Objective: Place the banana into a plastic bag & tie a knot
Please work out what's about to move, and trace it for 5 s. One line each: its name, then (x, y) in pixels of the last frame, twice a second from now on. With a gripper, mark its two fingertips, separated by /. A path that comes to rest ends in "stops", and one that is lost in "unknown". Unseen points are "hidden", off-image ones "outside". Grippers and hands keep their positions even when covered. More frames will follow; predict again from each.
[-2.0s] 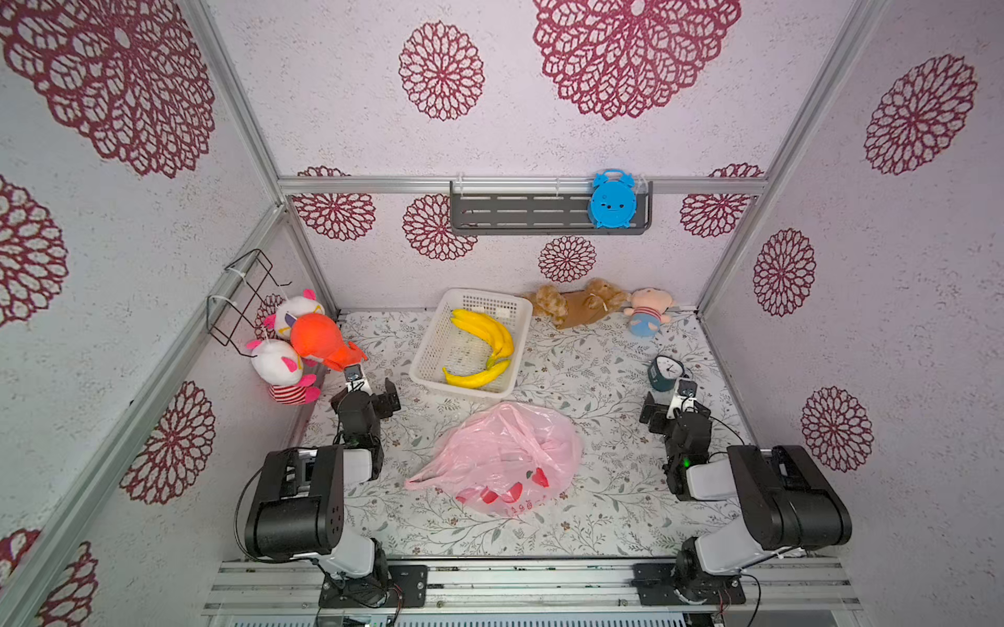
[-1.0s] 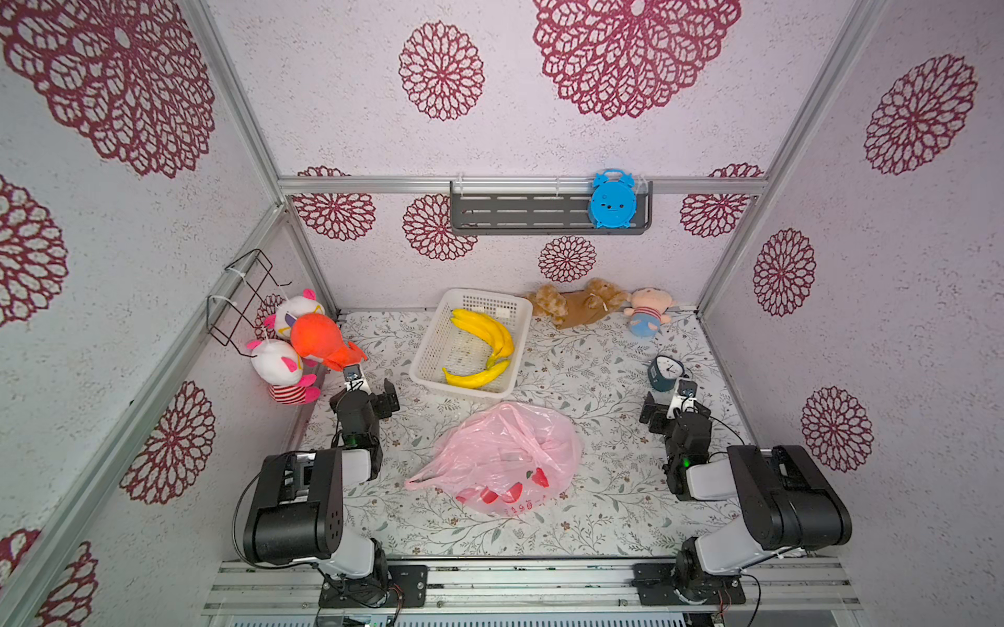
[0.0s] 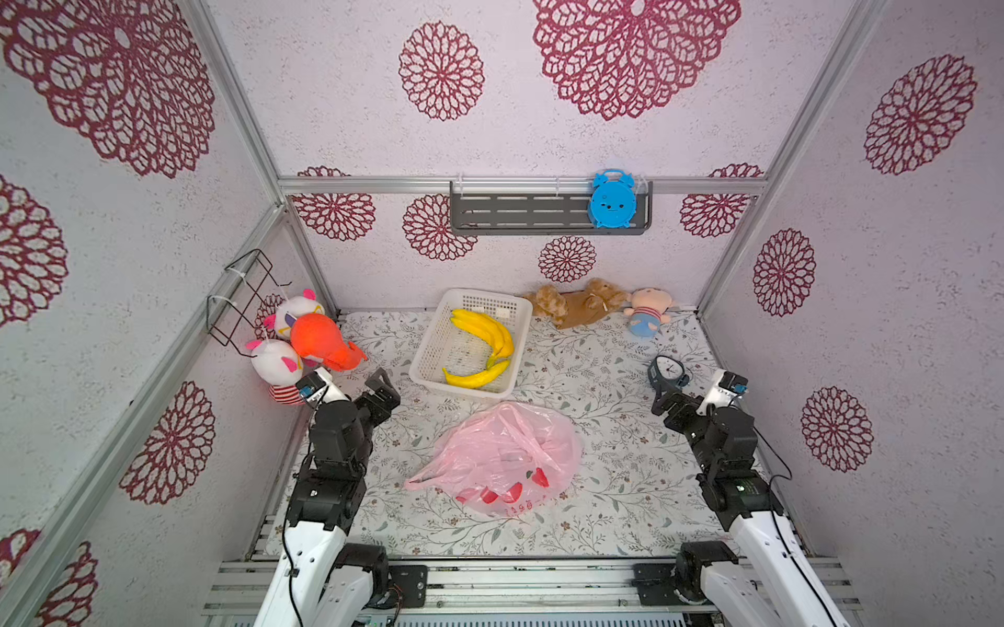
yellow banana bunch: (486, 332) (486, 332) (486, 332) (488, 328) (504, 337) (502, 335) (500, 335) (500, 335) (499, 333) (500, 307) (515, 364)
yellow banana: (477, 376) (477, 376) (477, 376) (479, 379) (516, 386) stops
white plastic basket: (472, 342) (472, 342) (472, 342) (482, 342) (513, 348) stops
robot's left gripper: (350, 396)/(383, 371) (386, 467)/(417, 437) (407, 497)/(434, 473) (409, 497)/(436, 474) (421, 491)/(433, 481) (421, 455)/(422, 454) (421, 445)/(422, 444) (434, 423)/(435, 423) (441, 420)/(442, 420) (435, 418)/(436, 417) (430, 404)/(431, 404)
robot's right gripper: (657, 383)/(694, 399) (572, 404)/(602, 403) (515, 349)/(540, 346) (488, 375)/(512, 368) (523, 373)/(552, 367) (519, 363)/(546, 360) (513, 367)/(544, 364) (512, 352)/(544, 347) (519, 352)/(530, 349) (515, 317)/(531, 314) (541, 375)/(557, 364)

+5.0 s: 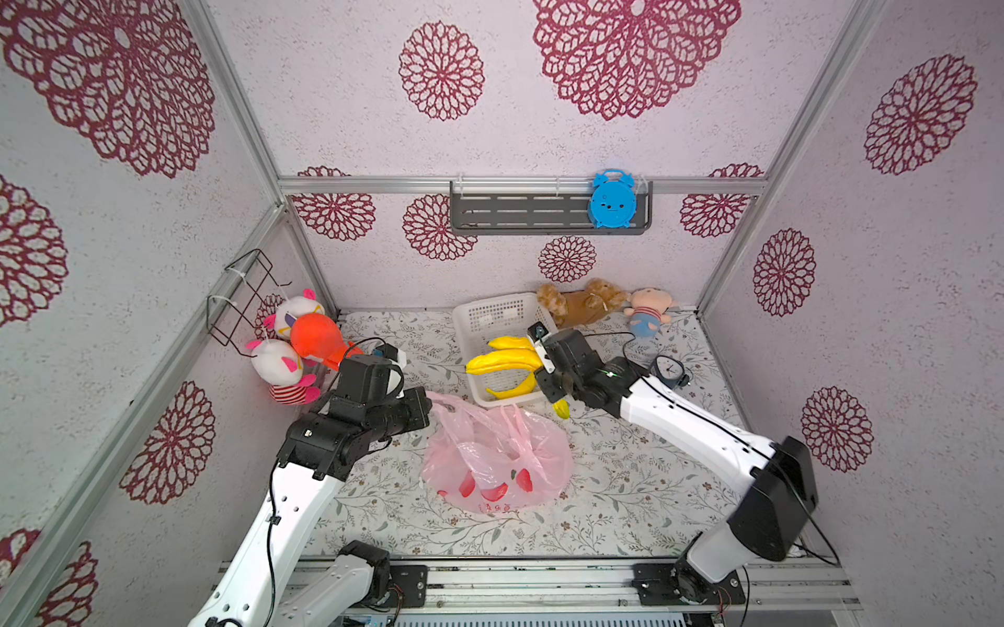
yellow banana bunch: (515, 364) (515, 398) (560, 381) (545, 381) (506, 411) (484, 430) (492, 434) stops
robot's right gripper: (541, 375)/(557, 364) (542, 403)/(554, 386) (582, 391)/(590, 376) (563, 386)/(577, 370) (521, 418)/(525, 399) (496, 433)/(497, 412) (502, 434)/(508, 416) (506, 392)/(536, 370) (512, 357)/(541, 351) (519, 367)/(544, 366) (524, 351)/(531, 351)

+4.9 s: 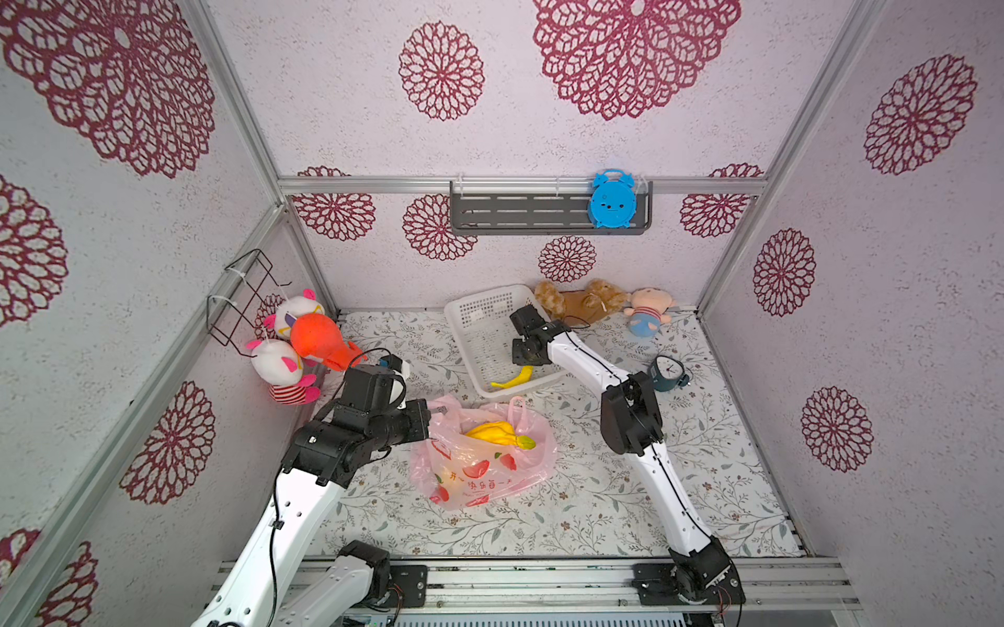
pink plastic bag: (480, 451) (480, 451) (478, 451) (477, 450) (477, 450) (477, 450) (481, 446) (502, 430) (519, 417) stops
yellow banana: (518, 376) (519, 348) (479, 399) (467, 432) (485, 438) (494, 440) (495, 434) (502, 413) (510, 433) (515, 440) (515, 440)
robot's left gripper: (429, 416)/(430, 416) (427, 416)/(428, 416) (426, 410)/(427, 409) (425, 407)/(426, 407) (425, 408)/(426, 408) (425, 409)/(426, 409) (425, 411)/(426, 411) (429, 394)/(431, 394) (436, 357)/(437, 357) (421, 360)/(456, 357) (429, 334)/(474, 334)
robot's right gripper: (523, 355)/(531, 355) (517, 317)/(526, 315) (472, 384)/(480, 378) (453, 431)/(467, 418) (481, 385)/(517, 363) (516, 405)/(535, 402) (512, 403)/(515, 402) (580, 345)/(581, 345) (595, 338)/(596, 338) (575, 337)/(576, 337) (572, 333)/(572, 333)

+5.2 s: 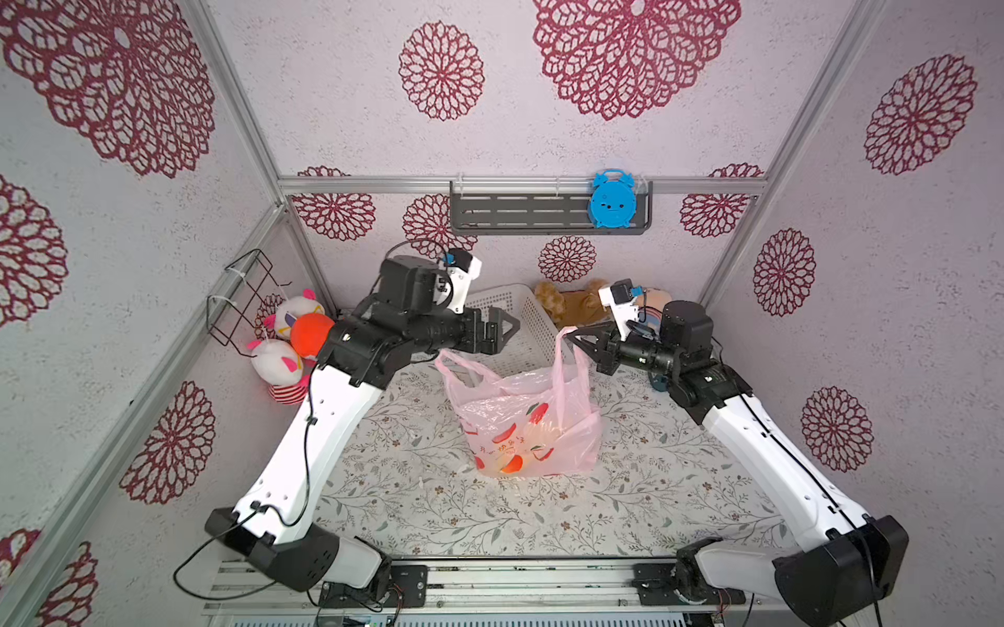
robot's left gripper: (479, 319)/(518, 325) (537, 328)/(562, 333) (547, 331)/(567, 332) (553, 335)/(566, 335) (543, 348)/(558, 349) (555, 336)/(556, 336) (553, 329)/(553, 329) (552, 323)/(553, 323) (553, 320)/(554, 319) (499, 324)/(537, 321) (402, 371)/(442, 362)
robot's right gripper: (568, 334)/(569, 333) (562, 339)/(563, 339) (557, 344)/(557, 343) (556, 345)/(557, 344) (557, 339)/(557, 338) (554, 340)/(555, 340) (557, 370)/(583, 350) (536, 376)/(569, 348) (539, 367)/(554, 354) (548, 359)/(550, 358) (574, 363)/(575, 363)

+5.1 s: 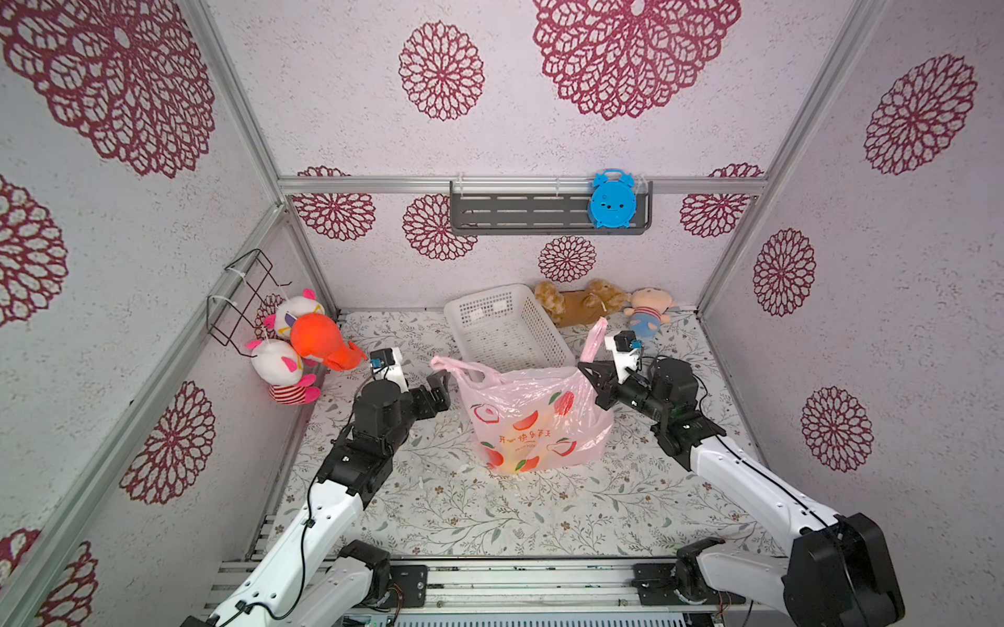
pink plastic bag: (530, 411) (545, 415) (550, 414) (551, 412) (551, 411) (550, 412) (546, 412) (537, 412) (536, 425) (537, 440) (537, 439)
yellow banana bunch: (518, 444) (528, 446) (531, 447) (532, 447) (532, 447) (532, 447) (528, 444) (519, 443) (520, 452) (525, 462) (525, 462)
robot's left gripper: (406, 381)/(444, 372) (435, 370)/(462, 372) (453, 367)/(469, 382) (469, 376)/(484, 397) (483, 369)/(497, 394) (489, 354)/(506, 380) (513, 348)/(519, 354) (505, 335)/(506, 335) (501, 411)/(502, 412) (483, 373)/(519, 387) (443, 376)/(483, 386)
robot's right gripper: (579, 365)/(580, 364) (594, 366)/(595, 366) (593, 359)/(594, 359) (591, 355)/(591, 355) (586, 354)/(587, 354) (581, 355)/(582, 355) (574, 360)/(575, 359) (571, 360)/(571, 360) (580, 399)/(581, 399) (578, 387)/(579, 387) (577, 391)/(578, 390)

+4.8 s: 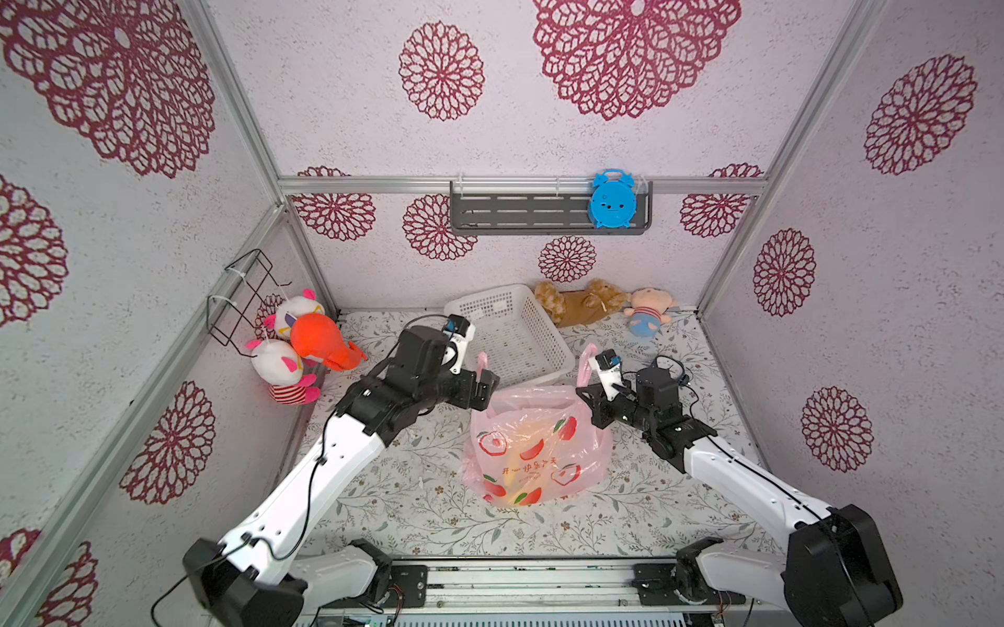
pink plastic bag: (537, 440) (537, 437) (540, 434) (540, 435) (540, 435) (540, 436) (541, 419) (540, 431) (542, 439) (543, 426) (543, 422)
yellow banana bunch: (525, 462) (525, 462) (529, 459) (528, 459) (528, 458) (527, 458) (524, 445) (530, 443) (536, 438) (530, 447) (529, 450)
yellow banana: (532, 440) (532, 440) (533, 437) (533, 437) (533, 436) (533, 436) (529, 433) (535, 429) (542, 421) (535, 433) (533, 436)
robot's left gripper: (457, 368)/(497, 380) (433, 402)/(471, 400) (452, 402)/(484, 412) (456, 386)/(481, 403) (472, 385)/(487, 400) (485, 386)/(486, 387) (500, 355)/(501, 356) (505, 402)/(505, 402) (489, 390)/(510, 406) (448, 391)/(487, 407) (457, 374)/(486, 397)
robot's right gripper: (577, 391)/(578, 390) (583, 387)/(584, 386) (583, 379)/(584, 379) (582, 382)/(583, 382) (580, 382)/(581, 381) (580, 382)/(581, 382) (583, 367)/(584, 367) (571, 410)/(572, 409) (572, 402)/(573, 401) (587, 380)/(588, 379) (585, 380)/(585, 379)

